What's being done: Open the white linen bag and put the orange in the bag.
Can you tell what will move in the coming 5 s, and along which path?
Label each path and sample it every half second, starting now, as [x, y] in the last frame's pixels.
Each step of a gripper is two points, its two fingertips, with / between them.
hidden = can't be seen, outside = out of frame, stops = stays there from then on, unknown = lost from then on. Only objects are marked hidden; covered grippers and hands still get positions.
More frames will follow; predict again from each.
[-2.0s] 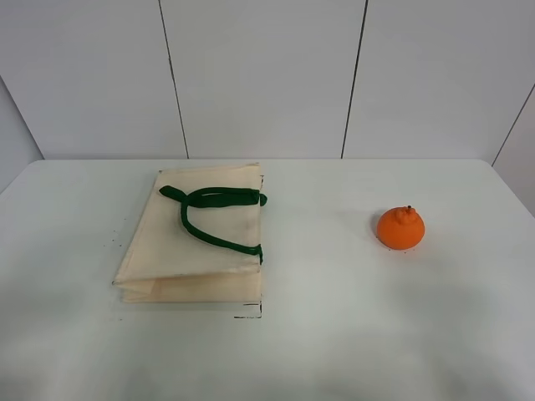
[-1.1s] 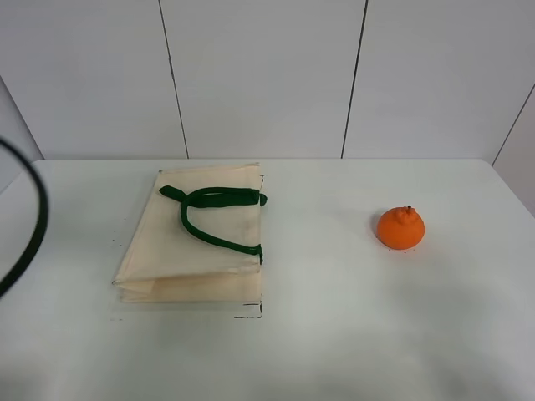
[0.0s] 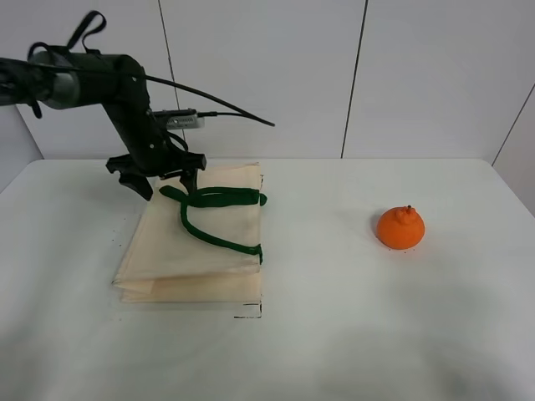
white linen bag with green handles: [197, 235] [197, 235] [197, 235] [197, 234] [194, 231] [185, 228] [179, 224] stops
left gripper: [149, 200]/[192, 196] [159, 218]/[202, 217] [172, 227]/[202, 226] [183, 213]/[188, 212] [167, 154]/[173, 154] [143, 114]/[151, 114] [148, 88]/[156, 88] stops
right gripper: outside outside outside outside outside outside outside [409, 207]/[465, 203] [385, 219]/[435, 217] [380, 227]/[428, 224] [389, 227]/[400, 223]

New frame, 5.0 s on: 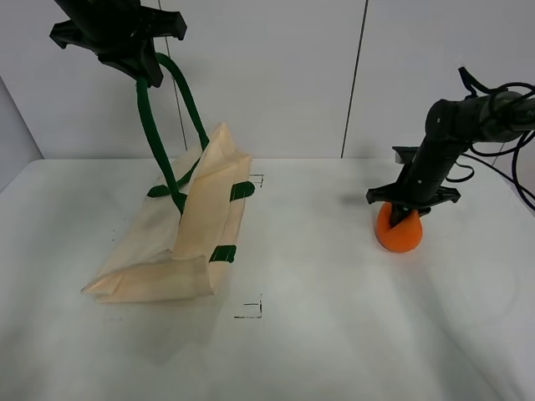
orange: [399, 227] [359, 164] [252, 152] [215, 193] [197, 212] [176, 240] stops
left gripper: [150, 87]/[159, 86] [142, 73]/[152, 72] stops
right gripper: [390, 226]/[397, 223] [349, 165]/[357, 160] [243, 153]/[251, 149] [202, 193]/[210, 189] [209, 200]/[231, 193] [240, 205]/[288, 195] [316, 191]/[365, 183] [393, 177]/[445, 176] [423, 189]/[478, 188] [482, 269]/[533, 269] outside

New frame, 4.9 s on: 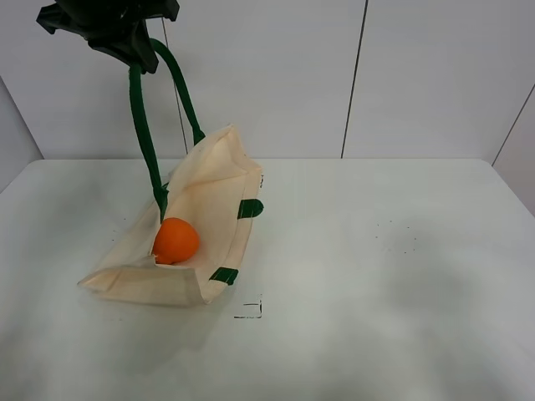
white linen bag with green handles: [184, 226] [185, 227] [184, 243] [183, 247] stops
left gripper: [145, 74]/[154, 73] [148, 77]/[157, 76] [183, 147]/[190, 147] [163, 156]/[200, 160] [137, 120]/[186, 124] [83, 117]/[134, 119] [27, 155]/[88, 155] [1, 253]/[12, 252] outside outside outside

